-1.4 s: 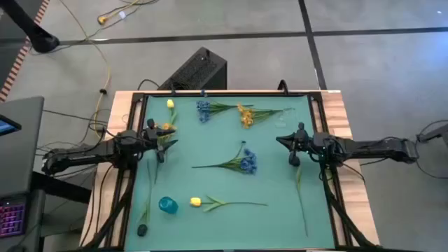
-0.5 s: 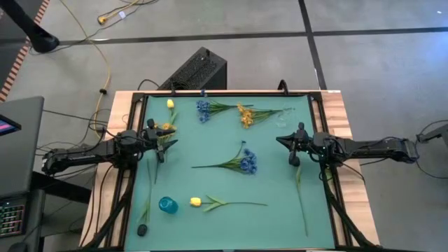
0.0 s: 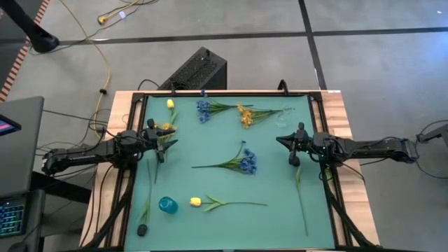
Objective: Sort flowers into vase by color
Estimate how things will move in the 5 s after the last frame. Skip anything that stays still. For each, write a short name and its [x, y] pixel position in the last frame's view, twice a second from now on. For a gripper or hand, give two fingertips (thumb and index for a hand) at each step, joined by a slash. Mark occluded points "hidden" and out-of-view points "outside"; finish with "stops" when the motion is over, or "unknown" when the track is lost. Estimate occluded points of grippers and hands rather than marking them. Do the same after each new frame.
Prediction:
black tulip: [299, 190] [299, 190] [299, 190] [299, 190] [299, 190] [299, 190] [299, 190] [299, 190] [299, 190] [299, 190] [290, 183]
robot's left gripper: [175, 132]/[178, 140] [175, 132]/[178, 140] [175, 131]/[177, 139] [177, 135]/[178, 142] [171, 125]/[175, 130] [174, 121]/[177, 129] [180, 118]/[184, 126] [182, 120]/[187, 131] [183, 120]/[187, 132] [184, 123]/[188, 134] [184, 123]/[188, 135]
robot's right gripper: [276, 139]/[276, 138] [276, 139]/[276, 138] [276, 139]/[276, 138] [277, 136]/[277, 135] [277, 134]/[278, 133] [276, 136]/[276, 135] [285, 157]/[286, 156] [292, 185]/[300, 182] [294, 190]/[302, 187] [295, 189]/[301, 187] [287, 181]/[288, 180]

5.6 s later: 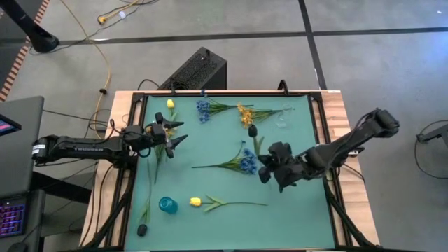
black tulip: [258, 154] [242, 151] [222, 150] [212, 153] [193, 164] [182, 173] [177, 179] [174, 181] [173, 182] stops
robot's right gripper: [257, 157]/[257, 157] [240, 153]/[240, 152] [218, 159]/[218, 159] [207, 162]/[207, 162] [188, 173]/[188, 172] [180, 182]/[180, 181] [172, 189]/[172, 188] [172, 190]/[171, 189] stops

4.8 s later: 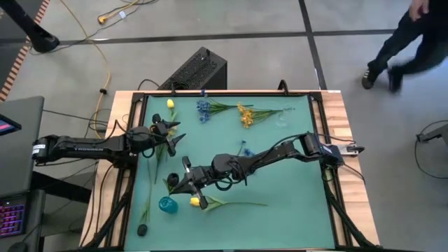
human hand: [426, 13]/[417, 19] [426, 58]/[418, 60] [420, 132]/[412, 131] [416, 185]/[407, 182] outside outside outside outside outside outside outside
robot's left gripper: [181, 123]/[186, 134] [181, 123]/[186, 133] [181, 123]/[186, 133] [181, 123]/[186, 134] [180, 124]/[185, 134] [180, 125]/[185, 135] [180, 126]/[185, 136] [180, 125]/[185, 135] [181, 123]/[186, 133] [179, 125]/[184, 134] [157, 138]/[164, 144]
robot's right gripper: [169, 192]/[169, 191] [170, 193]/[169, 191] [170, 193]/[169, 191] [172, 197]/[169, 185] [194, 188]/[192, 176] [213, 179]/[213, 168] [232, 179]/[232, 168] [237, 157]/[238, 146] [232, 140]/[233, 130] [227, 145]/[227, 134] [228, 153]/[227, 142]

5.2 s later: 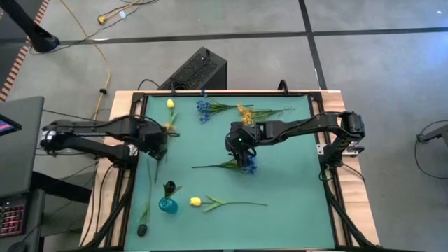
black tulip: [147, 204] [147, 204] [147, 204] [147, 204] [147, 204] [148, 201] [152, 190] [157, 178] [165, 165] [176, 151] [189, 151]
orange flower bunch: [160, 142] [160, 142] [160, 142] [160, 142] [160, 142] [161, 142] [167, 139] [173, 136] stops
robot's left gripper: [148, 145]/[155, 151] [141, 160]/[150, 165] [152, 174]/[160, 179] [150, 186]/[157, 191] [146, 192]/[153, 197] [150, 193]/[153, 195] [152, 191]/[152, 191] [162, 175]/[162, 175] [168, 158]/[168, 158] [181, 144]/[181, 144] [192, 141]/[192, 141]
robot's right gripper: [229, 154]/[227, 143] [230, 154]/[229, 143] [230, 156]/[228, 145] [230, 157]/[228, 146] [230, 157]/[228, 146] [230, 157]/[228, 146] [230, 157]/[228, 146] [231, 158]/[229, 146] [230, 157]/[226, 146] [222, 149]/[214, 143] [207, 136]/[201, 134]

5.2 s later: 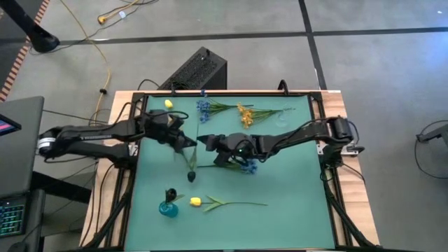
black tulip: [195, 155] [195, 155] [195, 157] [195, 157] [199, 163] [203, 171] [207, 178] [215, 193] [208, 204] [181, 209] [176, 222]
robot's left gripper: [197, 144]/[197, 144] [197, 145]/[197, 145] [197, 147]/[197, 147] [197, 148]/[197, 148] [197, 149]/[197, 149] [196, 143]/[197, 147] [184, 121]/[186, 127] [181, 119]/[183, 125] [180, 121]/[183, 126] [182, 127]/[184, 133] [182, 128]/[184, 134]
robot's right gripper: [203, 137]/[197, 136] [201, 139]/[195, 138] [196, 142]/[193, 141] [195, 143]/[194, 143] [195, 145]/[195, 145] [196, 147]/[196, 147] [210, 156]/[210, 156] [217, 177]/[217, 176] [205, 205]/[205, 205] [175, 208]/[175, 208] [172, 212]/[172, 212]

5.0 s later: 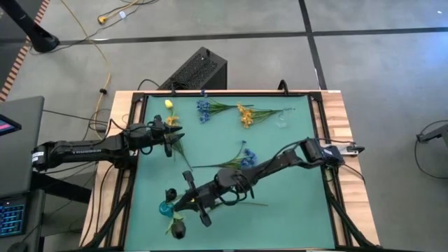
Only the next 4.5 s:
black tulip: [171, 197] [171, 197] [171, 197] [170, 197] [170, 196] [166, 190] stops
black tulip: [176, 222] [177, 228] [173, 227] [164, 225] [158, 218] [165, 208] [170, 209] [174, 212] [176, 215] [176, 218]
robot's right gripper: [172, 212]/[172, 212] [172, 217]/[172, 217] [167, 218]/[167, 218] [163, 210]/[163, 209] [163, 208]/[162, 207] [162, 202]/[162, 199] [161, 205]/[160, 202] [166, 209]/[165, 197] [176, 206]/[176, 192] [190, 193]/[191, 179]

